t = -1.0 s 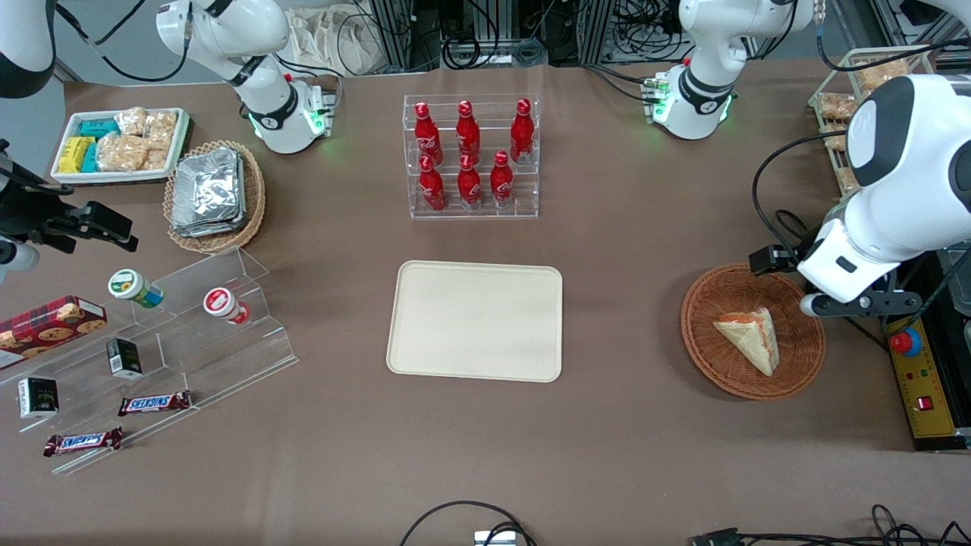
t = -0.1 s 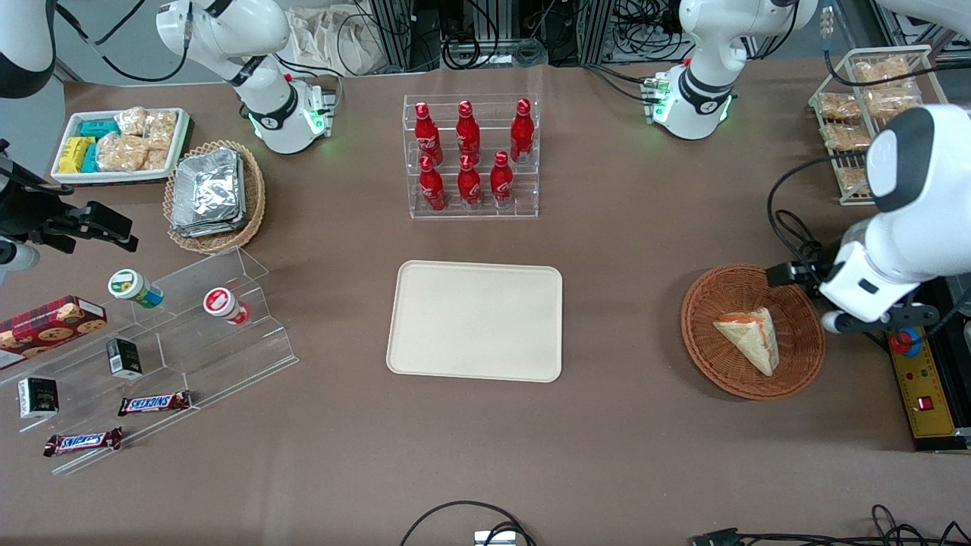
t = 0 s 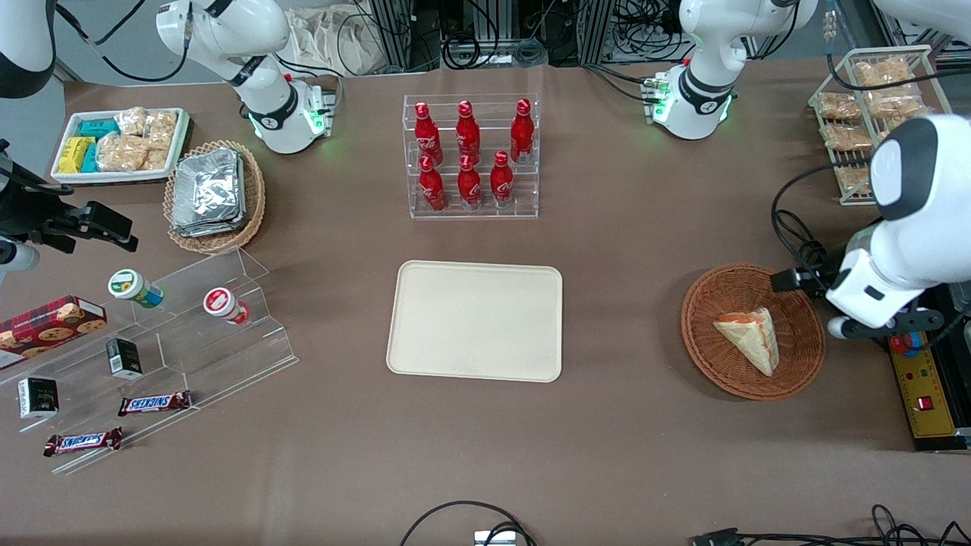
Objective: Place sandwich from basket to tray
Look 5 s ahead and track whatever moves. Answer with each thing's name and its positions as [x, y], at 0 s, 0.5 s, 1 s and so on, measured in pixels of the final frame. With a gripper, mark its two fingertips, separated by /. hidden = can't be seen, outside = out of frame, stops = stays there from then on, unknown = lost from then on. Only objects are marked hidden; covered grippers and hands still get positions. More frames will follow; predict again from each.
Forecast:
triangular sandwich: [751, 337] [751, 337] [751, 337] [751, 338] [752, 339] [752, 341] [764, 340] [754, 331] [681, 323] [613, 323] [581, 330]
gripper: [777, 287]/[831, 280] [769, 319]/[806, 294] [752, 322]/[779, 292] [748, 329]/[773, 298] [739, 336]/[762, 305] [741, 338]/[754, 320] [755, 333]/[763, 323] [763, 322]/[771, 317] [669, 286]/[680, 284] [585, 286]/[596, 285] [542, 301]/[551, 301]

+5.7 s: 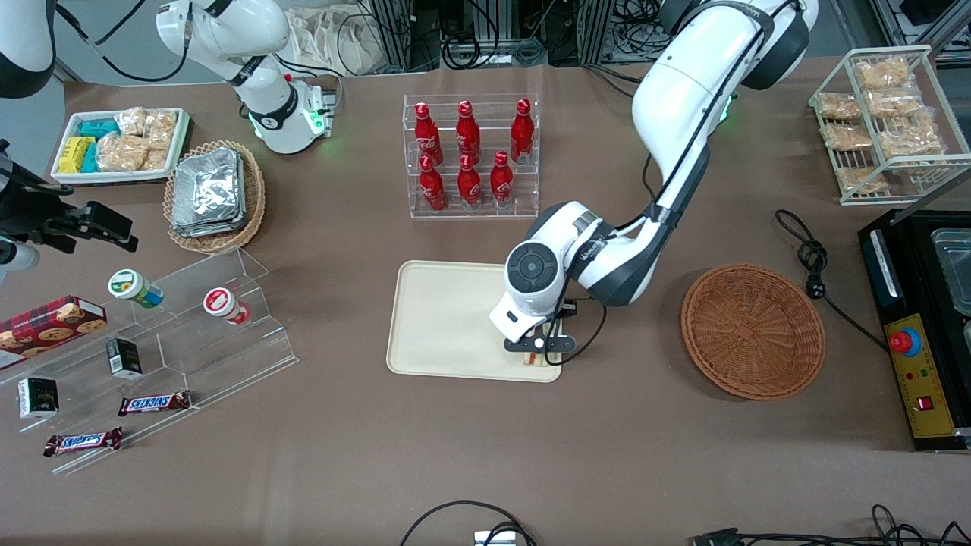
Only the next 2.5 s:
gripper: [540, 317]/[548, 317] [534, 323]/[542, 323] [520, 324]/[555, 322] [547, 280]/[594, 278] [650, 241]/[703, 243] [736, 260]/[792, 255]

